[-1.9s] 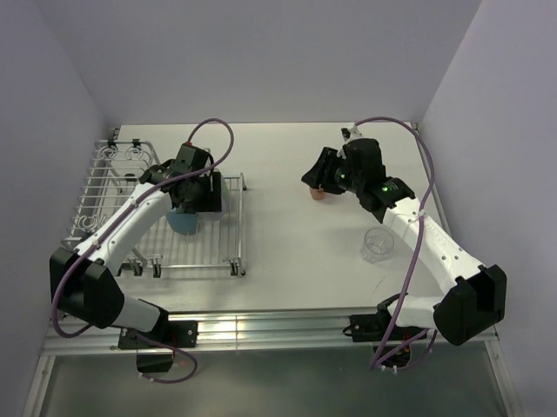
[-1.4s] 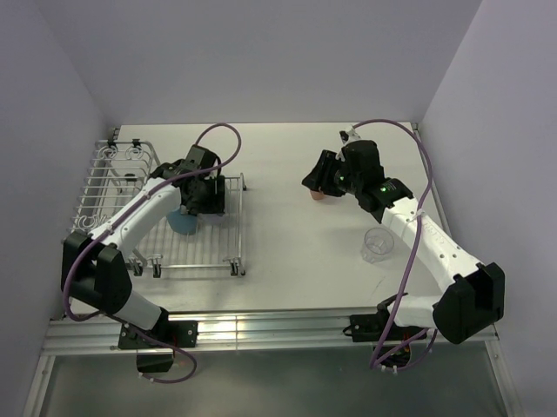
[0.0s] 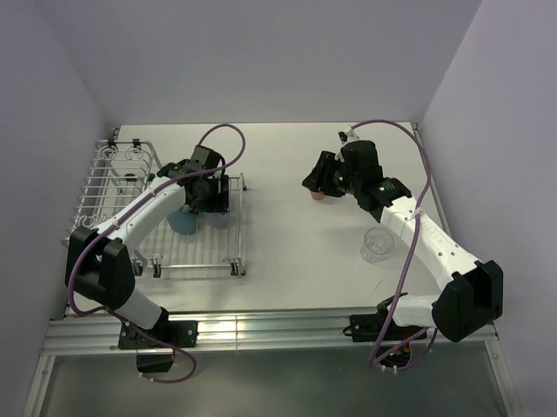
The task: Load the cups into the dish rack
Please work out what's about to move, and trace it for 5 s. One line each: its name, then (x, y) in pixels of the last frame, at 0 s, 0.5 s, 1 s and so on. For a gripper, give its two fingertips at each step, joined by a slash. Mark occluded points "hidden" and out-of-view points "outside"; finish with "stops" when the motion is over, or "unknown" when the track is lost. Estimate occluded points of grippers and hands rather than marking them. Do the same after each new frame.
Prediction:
clear glass tumbler: (377, 245) (377, 245) (377, 245) (377, 245) (377, 245) (366, 236) (328, 206) (281, 168) (259, 160) (251, 165) (233, 167)
robot's left gripper: (198, 212)/(223, 212) (198, 204)/(225, 204) (193, 182)/(221, 181) (197, 174)/(225, 173) (197, 174)/(225, 172) (199, 171)/(227, 170) (229, 166)/(248, 166) (245, 159)/(255, 163) (249, 159)/(258, 165) (247, 163)/(254, 168) (221, 168)/(238, 169)
robot's right gripper: (304, 183)/(315, 185) (310, 185)/(322, 188) (347, 194)/(363, 200) (356, 227)/(371, 236) (360, 237)/(373, 246) (366, 237)/(366, 237) (309, 164)/(309, 164) (277, 149)/(277, 149) (262, 152)/(262, 152) (258, 154)/(258, 154) (270, 151)/(275, 155)

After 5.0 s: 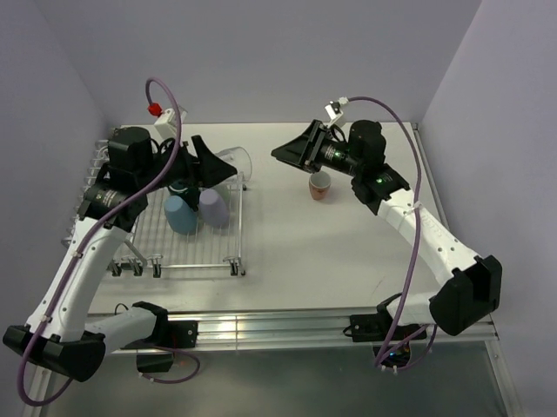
clear glass tumbler: (231, 166) (213, 193) (195, 221) (183, 240) stops
small orange mug: (319, 184) (319, 184) (319, 184) (319, 184) (319, 184) (319, 184) (319, 184) (319, 184) (319, 184) (316, 183) (291, 177)
robot's left gripper: (217, 168)/(235, 169) (176, 226)/(202, 221) (169, 241)/(196, 235) (171, 248)/(197, 242) (171, 246)/(196, 240) (170, 248)/(198, 241) (166, 246)/(196, 239) (166, 211)/(197, 202) (168, 205)/(199, 198) (170, 207)/(201, 200) (198, 200)/(226, 194)
robot's right gripper: (272, 152)/(277, 156) (286, 166)/(293, 169) (285, 171)/(293, 174) (283, 174)/(291, 176) (282, 176)/(290, 179) (281, 177)/(289, 180) (284, 179)/(293, 181) (307, 177)/(317, 179) (311, 177)/(320, 178) (309, 186)/(319, 186) (307, 187)/(307, 187)

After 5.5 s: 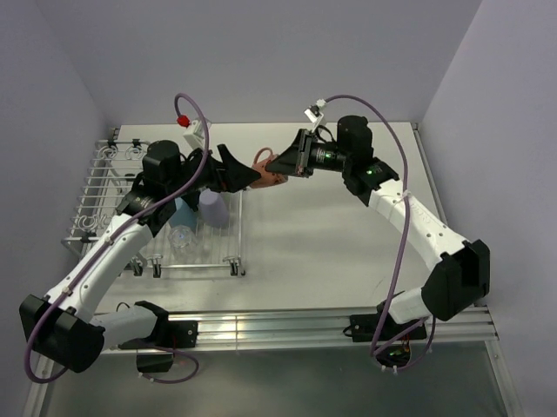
small orange mug: (267, 171) (261, 175) (259, 175) (259, 177) (251, 181) (224, 201) (207, 221) (208, 229) (212, 232) (214, 236) (215, 238)
robot's left gripper: (240, 172)/(259, 174) (250, 169)/(264, 176) (253, 174)/(263, 181) (254, 177)/(262, 182) (244, 186)/(256, 188) (207, 205)/(227, 203) (191, 231)/(213, 229) (195, 234)/(217, 233) (200, 236)/(223, 236) (203, 242)/(224, 243) (204, 241)/(225, 242)
robot's right gripper: (266, 167)/(267, 167) (262, 169)/(262, 170) (262, 168)/(262, 169) (262, 169)/(262, 169) (266, 165)/(270, 168) (284, 170)/(291, 173) (288, 173)/(296, 175) (288, 174)/(296, 176) (287, 177)/(296, 179) (286, 181)/(295, 183) (286, 181)/(294, 184)

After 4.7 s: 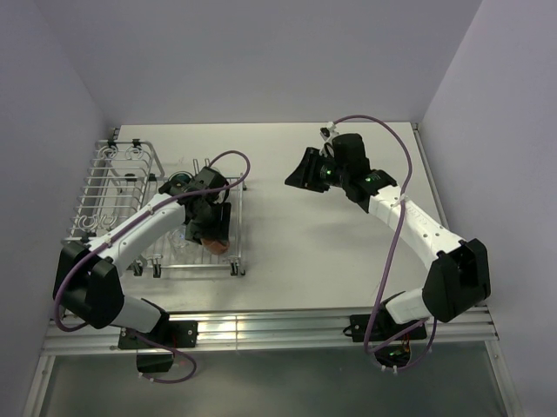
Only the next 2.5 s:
robot's left gripper: (203, 242)/(225, 243) (204, 241)/(226, 242) (203, 242)/(227, 244) (203, 240)/(228, 242) (199, 226)/(228, 227) (191, 186)/(225, 185)
robot's right gripper: (286, 181)/(295, 183) (286, 182)/(294, 184) (286, 182)/(294, 184) (286, 182)/(294, 184) (286, 182)/(295, 184) (297, 168)/(315, 171)

